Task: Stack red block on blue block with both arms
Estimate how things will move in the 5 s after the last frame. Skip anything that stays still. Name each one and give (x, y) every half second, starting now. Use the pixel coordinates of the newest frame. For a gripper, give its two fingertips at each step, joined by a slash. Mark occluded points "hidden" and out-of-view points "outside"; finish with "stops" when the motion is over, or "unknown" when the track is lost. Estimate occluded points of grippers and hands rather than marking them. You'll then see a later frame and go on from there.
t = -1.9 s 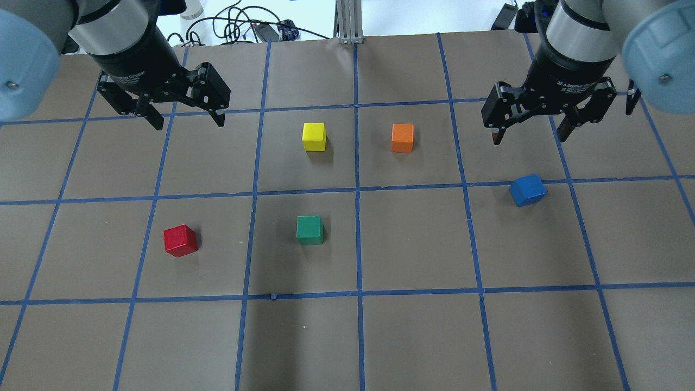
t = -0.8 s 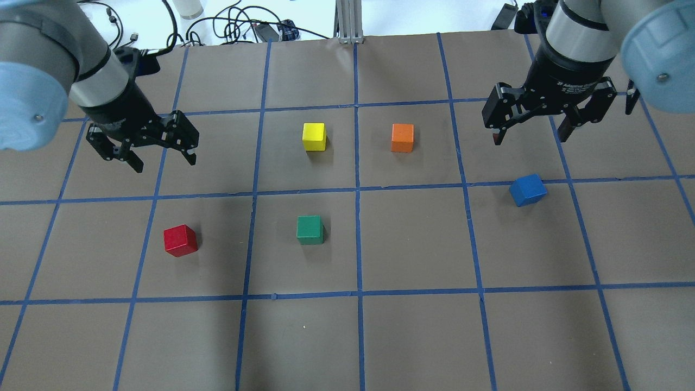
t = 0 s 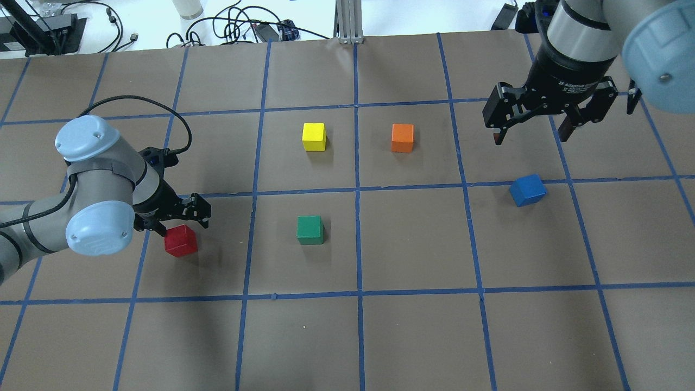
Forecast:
red block: (180, 240) (182, 242) (183, 242) (178, 239) (191, 224) (273, 195) (334, 186) (344, 193) (352, 197) stops
robot's left gripper: (165, 231)/(204, 223) (152, 240)/(193, 233) (153, 242)/(193, 235) (161, 242)/(189, 237) (172, 224)/(195, 221) (253, 185)/(278, 185) (326, 184)/(350, 185) (338, 193)/(360, 193) (337, 189)/(368, 190) (281, 150)/(322, 153) (177, 133)/(226, 138)
robot's right gripper: (499, 140)/(558, 137) (498, 137)/(557, 135) (498, 137)/(557, 134) (498, 137)/(557, 134) (498, 136)/(557, 134) (500, 135)/(558, 133) (501, 135)/(560, 133) (501, 134)/(560, 132) (500, 133)/(559, 132) (500, 130)/(558, 129) (495, 115)/(553, 114)

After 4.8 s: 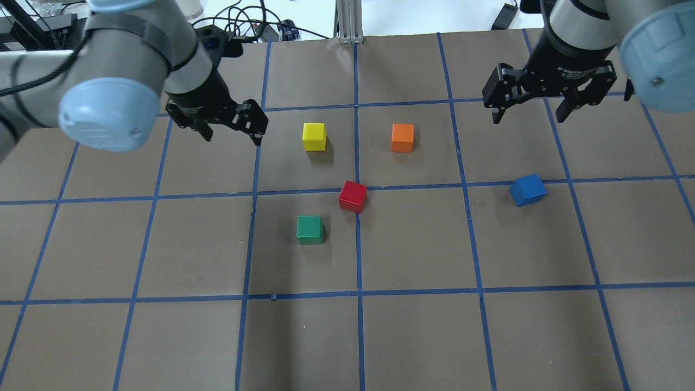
red block: (353, 197) (353, 197) (353, 197) (353, 197) (353, 197) (353, 197) (353, 197) (354, 197) (357, 196) (372, 165) (418, 138)
robot's left gripper: (215, 137)/(260, 141) (142, 129)/(198, 132) (149, 123)/(206, 117) (151, 125)/(208, 119) stops
robot's right gripper: (498, 120)/(556, 119) (491, 114)/(547, 114) (465, 112)/(517, 122) (413, 122)/(458, 136) (375, 141)/(416, 155) (351, 160)/(389, 174) (343, 179)/(380, 191) (342, 188)/(376, 200) (348, 192)/(369, 199) (356, 164)/(379, 172) (403, 134)/(428, 141)

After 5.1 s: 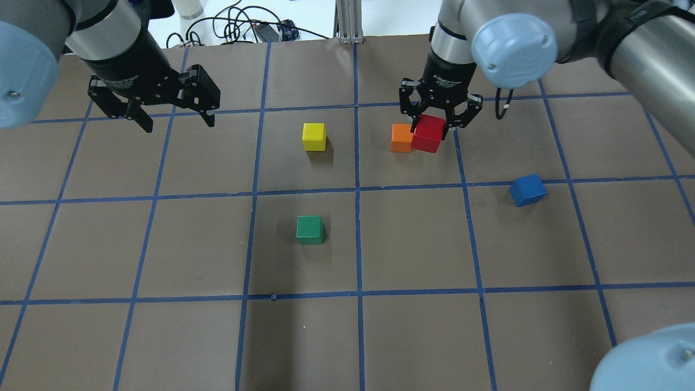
red block: (428, 134) (500, 134) (523, 146) (539, 159) (538, 170) (539, 176) stops
robot's right gripper: (415, 131)/(441, 137) (492, 131)/(520, 131) (528, 144)/(553, 141) (526, 160)/(550, 155) (525, 170)/(548, 165) (527, 175)/(549, 171) (526, 176)/(549, 171) (527, 179)/(551, 173) (525, 180)/(559, 173) (531, 162)/(575, 155) (537, 127)/(592, 123)

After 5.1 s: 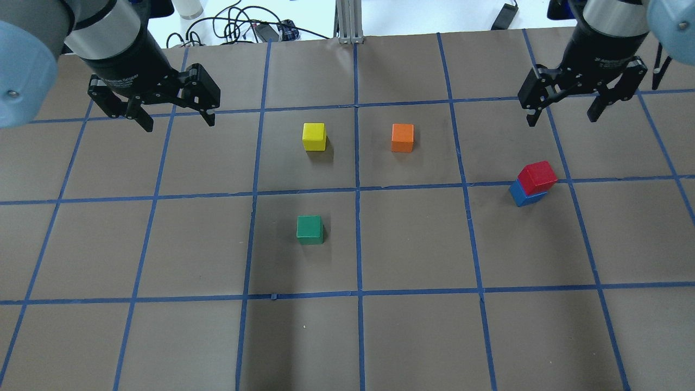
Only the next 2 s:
robot's right gripper: (532, 123)/(588, 118) (511, 120)/(570, 116) (501, 125)/(560, 122) (492, 134)/(551, 134) (488, 134)/(546, 135)

